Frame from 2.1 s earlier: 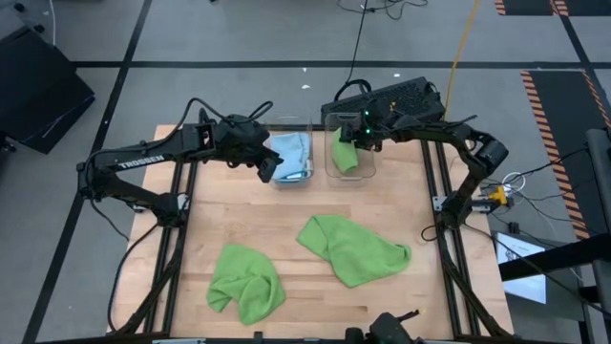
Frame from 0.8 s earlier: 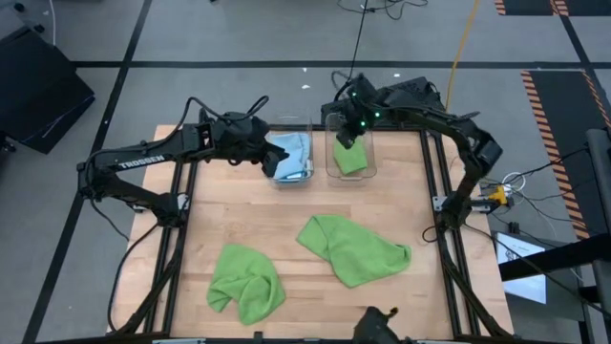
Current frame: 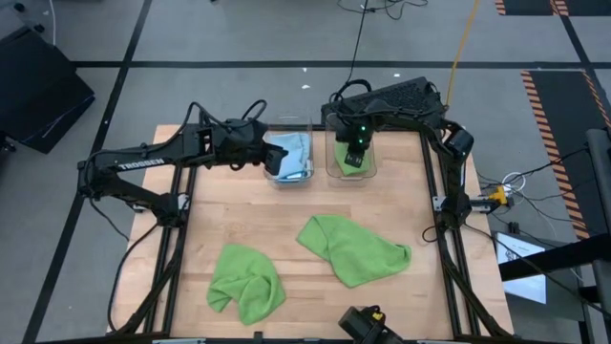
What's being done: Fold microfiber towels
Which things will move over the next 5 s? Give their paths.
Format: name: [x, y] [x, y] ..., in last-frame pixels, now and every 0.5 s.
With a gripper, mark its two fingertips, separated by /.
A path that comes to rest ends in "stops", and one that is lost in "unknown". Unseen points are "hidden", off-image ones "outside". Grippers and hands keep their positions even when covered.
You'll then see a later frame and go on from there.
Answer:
green microfiber towel: [245, 283] [245, 283] [245, 283] [245, 283] [245, 283] [245, 283] [245, 283] [245, 283] [263, 277] [278, 261] [294, 246]
robot's left gripper: [283, 149]/[288, 152] [282, 146]/[287, 149] [283, 149]/[288, 152] [282, 151]/[287, 154] [268, 193]/[274, 199] [230, 236]/[244, 245] [227, 236]/[234, 248] [231, 248]/[232, 252] [263, 240]/[263, 240] [284, 205]/[284, 205] [303, 197]/[303, 197]
robot's right gripper: [353, 158]/[353, 158] [354, 153]/[354, 153] [347, 157]/[347, 157] [349, 155]/[349, 155] [347, 146]/[347, 146] [344, 159]/[344, 159] [333, 185]/[333, 185] [331, 187]/[331, 187] [334, 189]/[334, 189] [315, 188]/[317, 182] [316, 198]/[315, 187]

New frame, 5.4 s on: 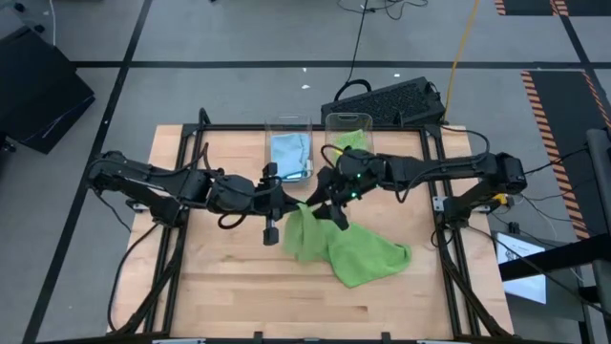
green microfiber towel: [306, 233] [302, 240] [300, 247] [301, 251] [303, 249] [304, 235] [306, 217] [313, 212] stops
robot's left gripper: [306, 205]/[306, 205] [302, 219]/[302, 220] [294, 226]/[294, 228] [283, 204]/[288, 221] [314, 178]/[323, 196] [315, 190]/[326, 206] [290, 174]/[302, 189] [283, 201]/[289, 216] [294, 224]/[304, 236] [302, 228]/[315, 238] [305, 218]/[315, 224]
robot's right gripper: [305, 217]/[304, 206] [309, 223]/[308, 216] [307, 216]/[307, 216] [324, 211]/[324, 211] [332, 208]/[332, 208] [330, 195]/[330, 195] [334, 200]/[334, 200] [334, 190]/[334, 190] [335, 185]/[335, 185] [335, 177]/[335, 177] [335, 177]/[335, 177]

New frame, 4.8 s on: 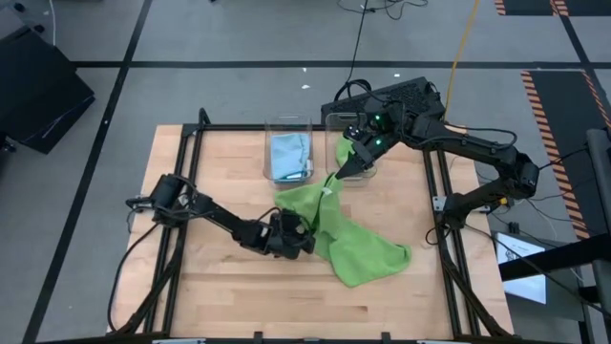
green microfiber towel: [313, 209] [317, 213] [318, 221] [320, 244] [321, 244] [325, 239] [329, 238] [334, 236] [333, 226] stops
green microfiber towel: [352, 249] [354, 253] [331, 257] [327, 258] stops
robot's left gripper: [303, 220]/[316, 229] [307, 233]/[308, 233] [294, 240]/[294, 240] [284, 245]/[287, 249] [289, 246]/[289, 246] [284, 234]/[284, 234] [287, 250]/[287, 250] [283, 211]/[283, 211] [281, 184]/[281, 184] [284, 187]/[284, 187] [284, 214]/[284, 215]
robot's right gripper: [335, 177]/[335, 177] [338, 177]/[338, 177] [350, 199]/[350, 199] [361, 232]/[361, 232] [360, 232]/[360, 232] [368, 228]/[368, 228] [406, 261]/[406, 261] [386, 197]/[386, 197] [380, 177]/[380, 177] [384, 180]/[384, 180] [390, 215]/[390, 215]

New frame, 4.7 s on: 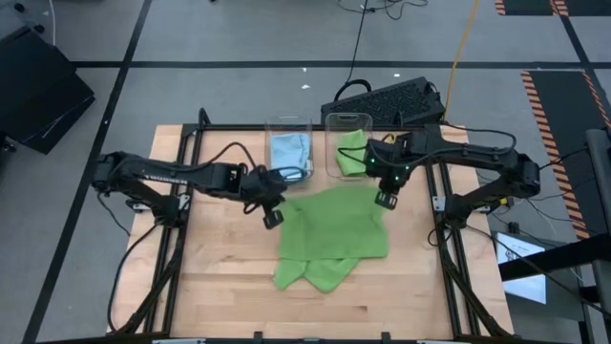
robot's left gripper: [284, 199]/[284, 199] [284, 219]/[284, 220] [282, 213]/[282, 214] [282, 202]/[282, 202] [281, 186]/[281, 186] [278, 196]/[278, 196] [281, 218]/[281, 218] [284, 236]/[284, 236] [286, 232]/[287, 238] [284, 217]/[290, 227] [285, 213]/[287, 228]
robot's right gripper: [384, 192]/[384, 192] [392, 223]/[392, 223] [391, 210]/[391, 210] [395, 190]/[395, 190] [385, 174]/[385, 174] [381, 188]/[381, 188] [382, 218]/[382, 218] [383, 238]/[383, 238] [381, 244]/[383, 240] [380, 243]/[385, 237] [381, 239]/[385, 234]

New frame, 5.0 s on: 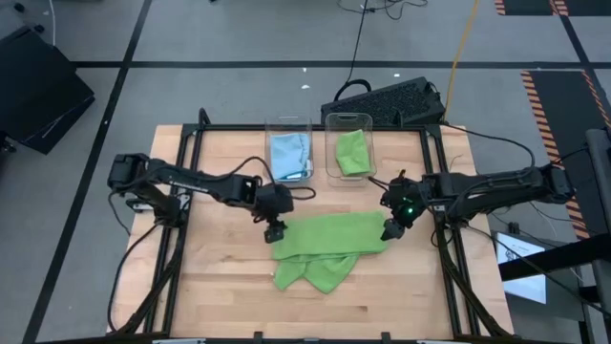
robot's left gripper: [285, 213]/[287, 228] [285, 216]/[285, 222] [286, 213]/[286, 223] [284, 221]/[284, 226] [273, 222]/[274, 223] [269, 230]/[269, 230] [274, 232]/[274, 232] [277, 233]/[277, 233] [282, 232]/[282, 233] [270, 230]/[275, 243] [278, 222]/[283, 234]
robot's right gripper: [381, 239]/[385, 234] [372, 237]/[376, 232] [366, 235]/[368, 232] [366, 236]/[368, 234] [359, 228]/[361, 226] [343, 229]/[344, 227] [290, 230]/[290, 219] [279, 239]/[277, 231] [280, 236]/[280, 236] [289, 231]/[289, 231] [290, 225]/[290, 225]

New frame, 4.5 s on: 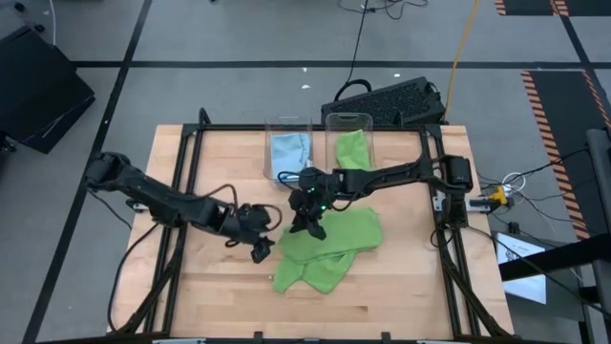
green microfiber towel: [329, 235] [330, 233] [331, 231] [327, 231] [322, 230] [314, 235] [305, 252] [303, 255] [301, 235] [303, 233] [308, 243]
robot's left gripper: [270, 230]/[275, 243] [278, 222]/[283, 234] [290, 224]/[291, 235] [292, 235]/[292, 235] [295, 240]/[295, 240] [276, 247]/[276, 247] [264, 263]/[263, 263] [257, 259]/[257, 259] [246, 206]/[246, 206] [265, 212]/[265, 213] [284, 248]/[284, 248]
robot's right gripper: [289, 231]/[289, 231] [290, 225]/[290, 225] [289, 218]/[289, 218] [290, 216]/[290, 216] [298, 202]/[298, 202] [303, 227]/[303, 226] [305, 229]/[305, 229] [301, 224]/[301, 224] [284, 189]/[284, 189] [304, 194]/[304, 194] [319, 226]/[319, 226]

